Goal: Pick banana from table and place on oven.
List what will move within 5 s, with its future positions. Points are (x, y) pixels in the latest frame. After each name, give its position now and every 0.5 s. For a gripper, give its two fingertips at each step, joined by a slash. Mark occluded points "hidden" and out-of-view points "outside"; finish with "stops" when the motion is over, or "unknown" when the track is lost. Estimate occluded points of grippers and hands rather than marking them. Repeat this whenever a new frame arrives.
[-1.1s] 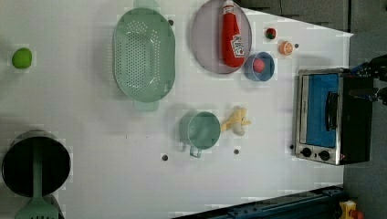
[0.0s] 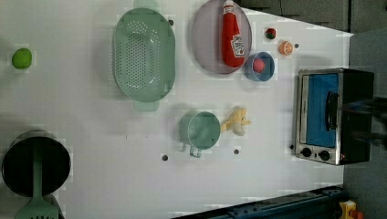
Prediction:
peeled toy banana: (237, 121) (237, 121) (237, 121) (237, 121) (236, 119) (251, 118) (311, 121) (359, 124) (371, 124) (378, 126) (381, 127)
black robot gripper: (339, 108)/(345, 134) (289, 108)/(302, 129) (247, 108)/(264, 125) (232, 115)/(248, 128) (228, 119)/(238, 124) (243, 119)/(249, 121) (303, 121)/(309, 123) (351, 122)/(357, 125) (362, 123)/(369, 125) (371, 125)/(377, 127) (376, 126)/(382, 129)

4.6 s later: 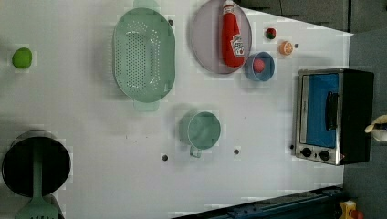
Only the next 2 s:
peeled toy banana: (380, 128) (381, 127) (368, 124) (363, 122) (363, 122)
black robot gripper: (374, 126)/(380, 128) (377, 126)/(383, 129) (377, 118)/(385, 134) outside outside

